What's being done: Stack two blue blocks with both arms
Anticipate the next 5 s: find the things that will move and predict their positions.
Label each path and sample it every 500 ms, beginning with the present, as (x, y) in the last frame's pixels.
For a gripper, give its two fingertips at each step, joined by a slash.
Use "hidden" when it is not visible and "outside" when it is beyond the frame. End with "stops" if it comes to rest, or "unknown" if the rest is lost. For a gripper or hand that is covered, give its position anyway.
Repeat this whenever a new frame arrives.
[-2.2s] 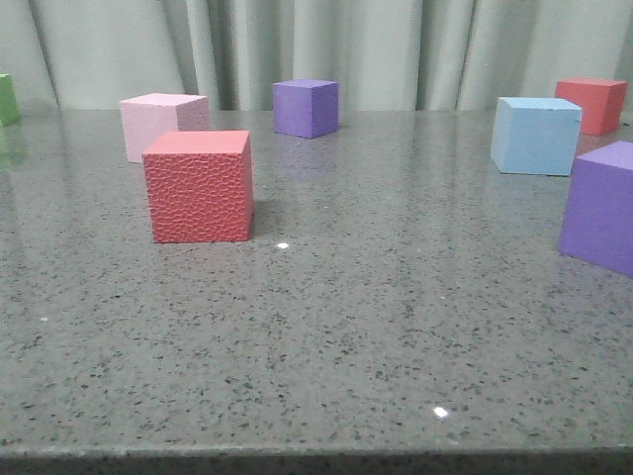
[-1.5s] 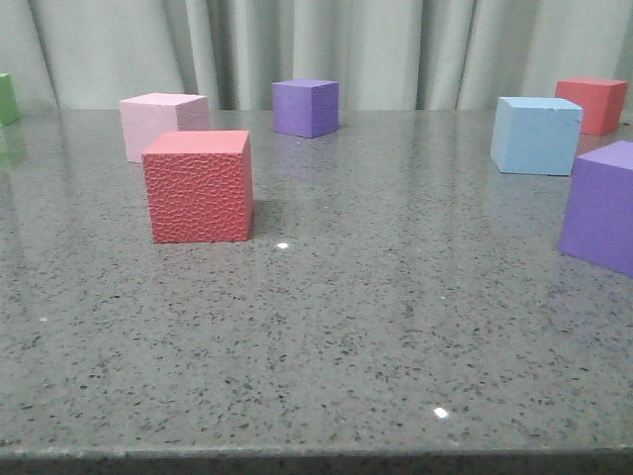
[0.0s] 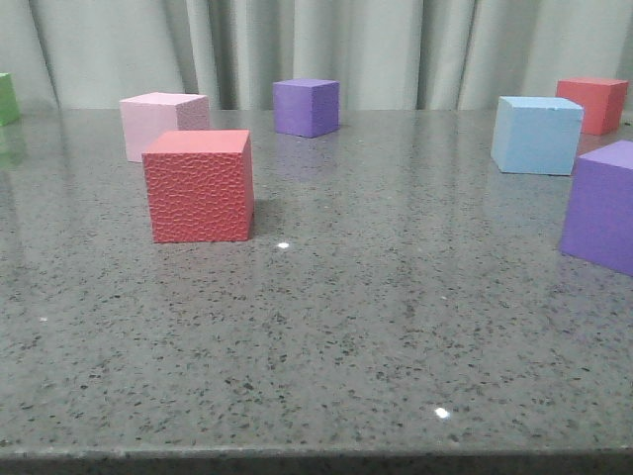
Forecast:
light blue block: (535, 136) (535, 136) (535, 136) (535, 136) (535, 136) (535, 136) (535, 136) (538, 135) (537, 129) (479, 112) (383, 90)
robot's right gripper: outside outside outside outside outside/(608, 15) (498, 69)/(568, 85) (491, 106)/(559, 122) (496, 127)/(547, 138) (495, 127)/(546, 138) (429, 62)/(477, 75) (321, 56)/(372, 69)

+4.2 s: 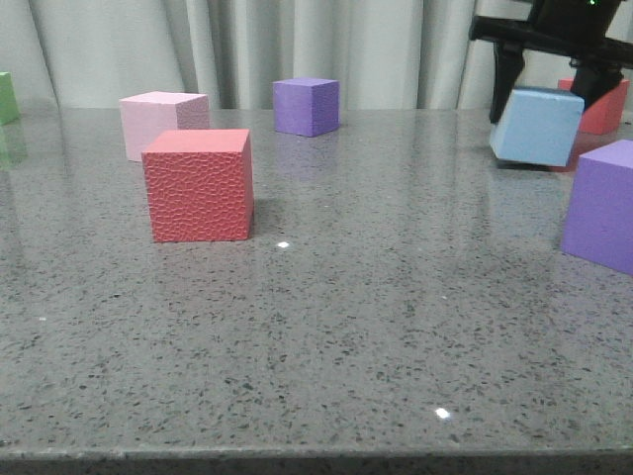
light blue block: (536, 126) (440, 103) (344, 81) (334, 103) (324, 124) (316, 142) stops
robot's right gripper: (490, 117)/(540, 128) (377, 53)/(426, 65) (308, 69)/(359, 82) (292, 111)/(343, 123) (290, 110)/(342, 123) (280, 104)/(347, 121) outside/(359, 5) outside outside outside outside

